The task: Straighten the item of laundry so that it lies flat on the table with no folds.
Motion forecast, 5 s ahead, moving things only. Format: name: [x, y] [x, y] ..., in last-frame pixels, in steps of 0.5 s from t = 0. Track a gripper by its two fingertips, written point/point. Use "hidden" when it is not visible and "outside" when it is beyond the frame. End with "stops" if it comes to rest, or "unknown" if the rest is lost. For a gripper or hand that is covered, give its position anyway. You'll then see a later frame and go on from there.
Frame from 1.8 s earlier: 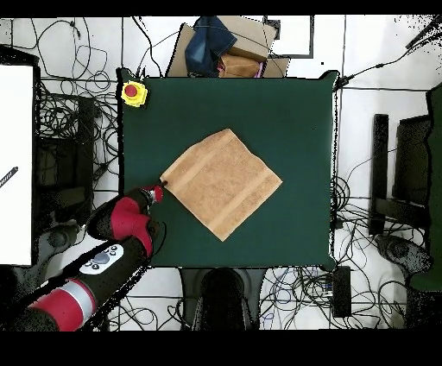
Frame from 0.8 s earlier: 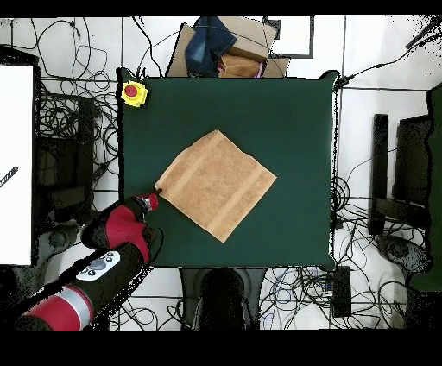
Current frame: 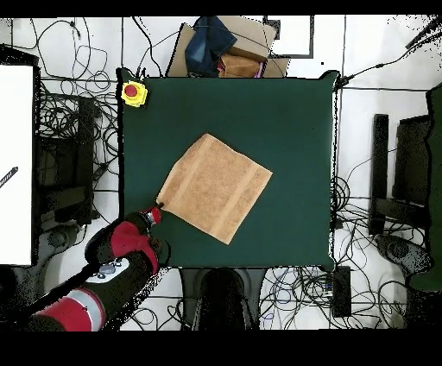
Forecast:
tan towel: [215, 188] [215, 189] [215, 190] [214, 191] [209, 193] [207, 196] stops
gripper: [159, 205]/[159, 205] [162, 210]/[162, 210] [165, 213]/[165, 213] [163, 215]/[163, 215] [155, 219]/[155, 219] [152, 223]/[152, 223] [149, 227]/[155, 224] [148, 228]/[157, 224] [150, 226]/[160, 222] [163, 222]/[175, 219] [185, 209]/[197, 207]

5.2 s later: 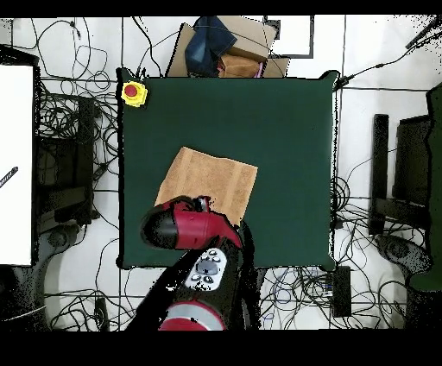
gripper: [191, 204]/[203, 201] [218, 177]/[231, 175] [211, 165]/[224, 163] [194, 178]/[207, 175] [204, 207]/[215, 199] [197, 205]/[204, 195] [197, 180]/[205, 170] [201, 154]/[209, 143] [200, 142]/[209, 132] [200, 134]/[208, 124] [199, 128]/[207, 119]

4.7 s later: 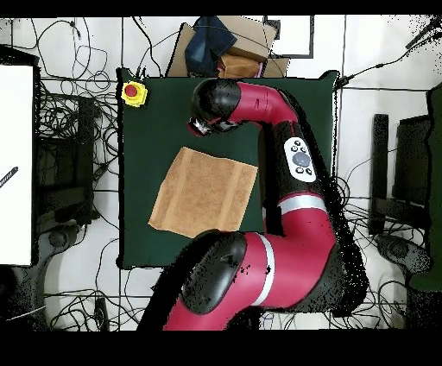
gripper: [200, 130]/[208, 120] [195, 128]/[204, 119] [190, 130]/[198, 121] [189, 141]/[196, 133] [187, 149]/[195, 140] [187, 144]/[195, 135] [188, 136]/[196, 127] [198, 137]/[205, 128] [199, 145]/[206, 137] [198, 148]/[206, 140] [197, 151]/[205, 143]

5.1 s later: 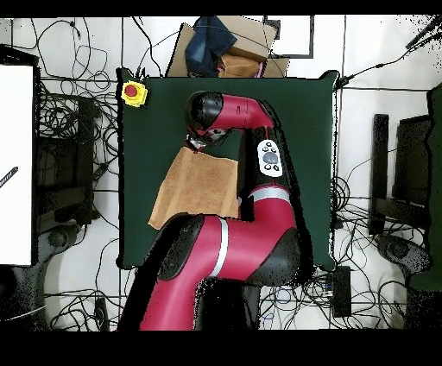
gripper: [197, 151]/[205, 143] [196, 154]/[204, 146] [196, 157]/[203, 149] [196, 157]/[203, 149] [199, 153]/[199, 153] [199, 153]/[199, 153] [199, 153]/[199, 153] [199, 153]/[199, 153] [194, 158]/[201, 151] stops

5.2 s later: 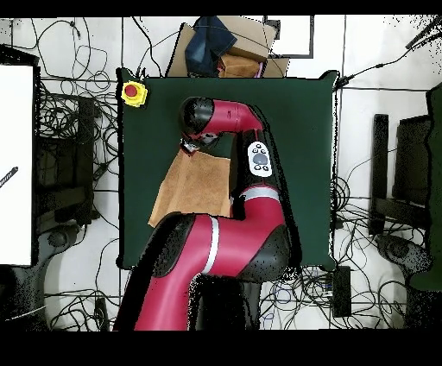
gripper: [191, 153]/[199, 145] [193, 143]/[200, 134] [194, 140]/[201, 131] [194, 144]/[201, 136] [193, 146]/[201, 138] [194, 149]/[202, 140] [196, 152]/[204, 144] [193, 157]/[201, 149] [192, 161]/[199, 153] stops

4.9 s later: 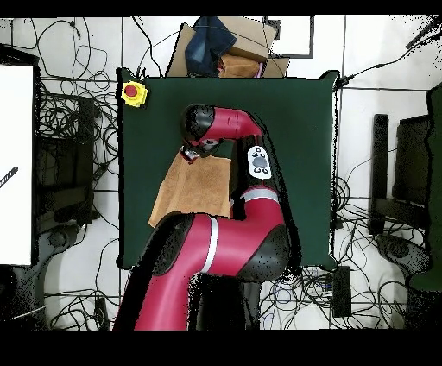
gripper: [191, 162]/[199, 154] [191, 163]/[199, 155] [191, 161]/[199, 153] [191, 158]/[199, 150] [191, 158]/[199, 150] [191, 158]/[199, 150] [192, 153]/[199, 145] [193, 149]/[200, 141] [192, 150]/[200, 142] [192, 155]/[199, 147] [191, 159]/[198, 151]

